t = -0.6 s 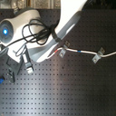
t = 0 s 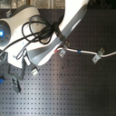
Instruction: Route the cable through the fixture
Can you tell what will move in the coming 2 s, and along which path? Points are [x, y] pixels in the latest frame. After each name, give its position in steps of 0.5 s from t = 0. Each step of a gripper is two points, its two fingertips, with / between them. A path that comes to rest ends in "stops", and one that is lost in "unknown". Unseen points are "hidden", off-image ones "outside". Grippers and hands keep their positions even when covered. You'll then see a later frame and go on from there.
robot's right gripper: [29, 47]/[29, 46] [30, 51]/[30, 50] [27, 51]/[27, 49] [30, 53]/[30, 52] [30, 53]/[30, 52]

